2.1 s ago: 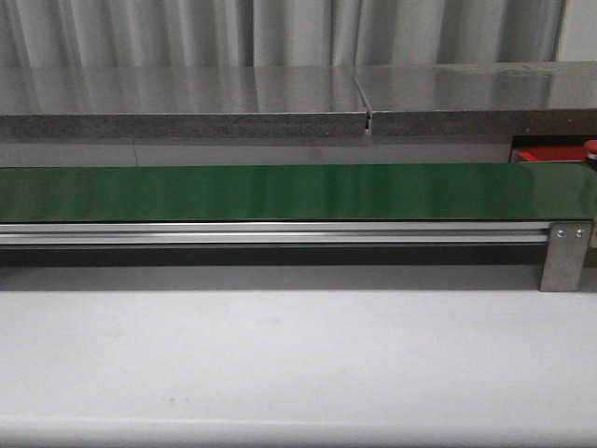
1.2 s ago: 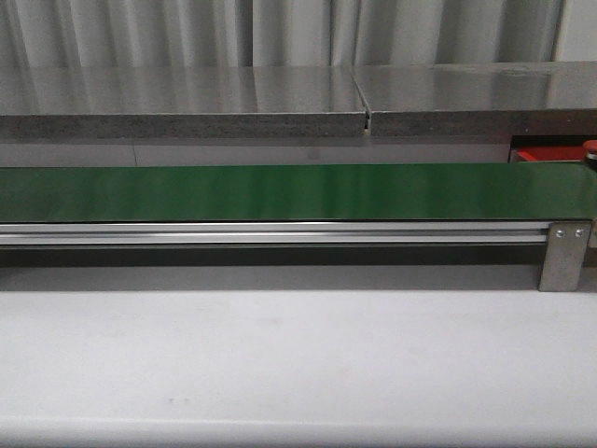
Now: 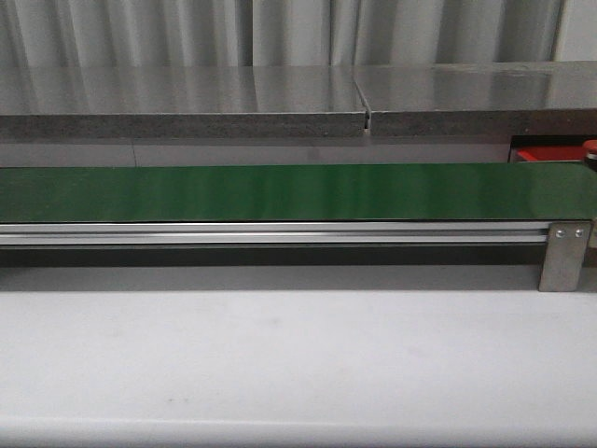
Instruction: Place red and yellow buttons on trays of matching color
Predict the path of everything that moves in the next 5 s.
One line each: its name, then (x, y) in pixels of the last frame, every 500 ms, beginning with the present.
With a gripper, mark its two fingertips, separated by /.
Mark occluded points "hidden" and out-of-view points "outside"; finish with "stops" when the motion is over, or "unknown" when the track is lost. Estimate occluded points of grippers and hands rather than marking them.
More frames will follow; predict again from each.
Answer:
red push button: hidden hidden hidden (22, 169) (36, 168) (61, 168) (86, 168) (112, 168) (139, 168) (166, 168) (193, 167)

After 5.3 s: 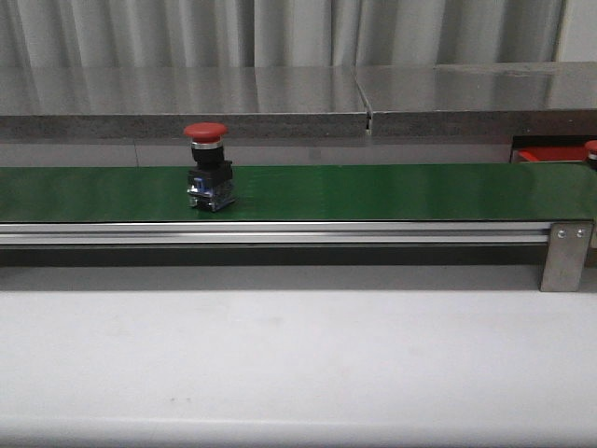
red push button: (209, 167) (236, 167) (262, 167) (289, 166) (316, 166) (342, 165) (412, 125) (593, 39) hidden hidden hidden
yellow push button: hidden (1, 187) (11, 182) (27, 175) (43, 168) (68, 167) (94, 167) (119, 167) (147, 167) (176, 166) (204, 166)
robot's right gripper: outside outside outside (383, 49)/(437, 35) (338, 122)/(386, 105) (319, 150)/(356, 134) (347, 84)/(378, 76) outside outside outside outside

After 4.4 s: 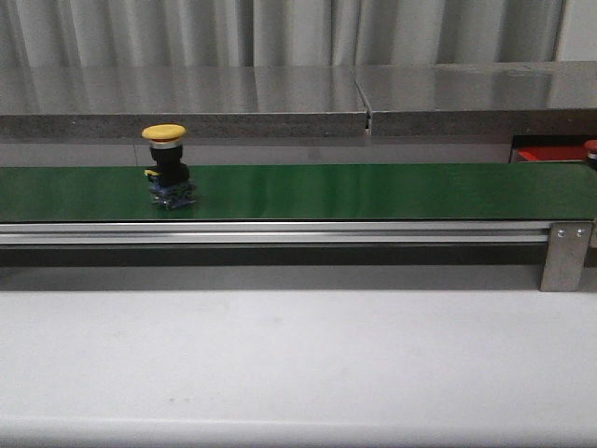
yellow push button: (169, 166) (197, 166) (225, 166) (252, 166) (275, 166) (300, 166) (326, 166) (353, 165) (382, 165) (392, 165) hidden
robot's right gripper: outside outside outside outside outside outside (554, 52)/outside (463, 115)/(511, 102) (381, 145)/(422, 133) (380, 161)/(404, 154) (424, 112)/(452, 109)

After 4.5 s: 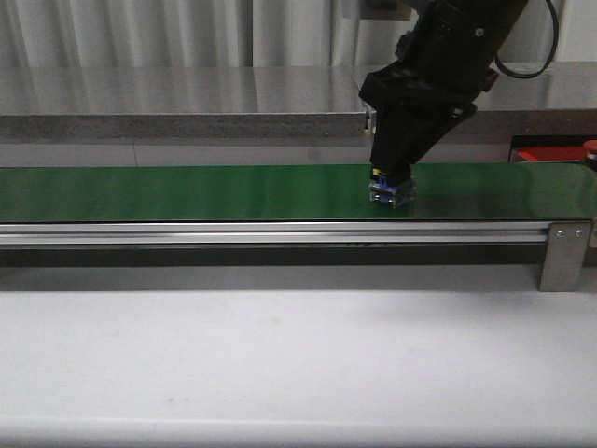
robot's right gripper: (380, 161)/(404, 154) (431, 111)/(460, 108) outside outside outside outside outside outside outside outside outside

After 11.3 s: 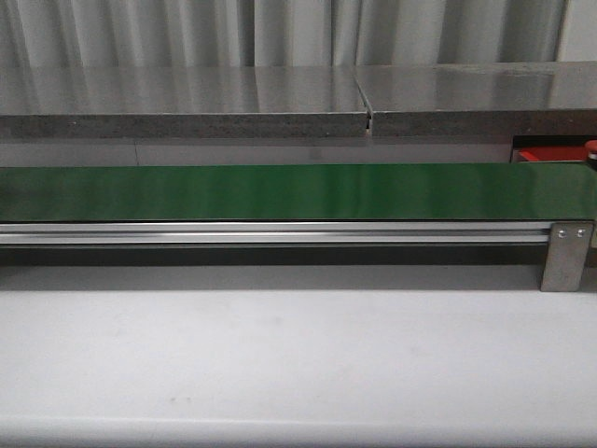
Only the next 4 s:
yellow push button: hidden hidden (4, 166) (20, 163) (39, 162) (63, 161) (89, 161) (114, 161) (138, 161)

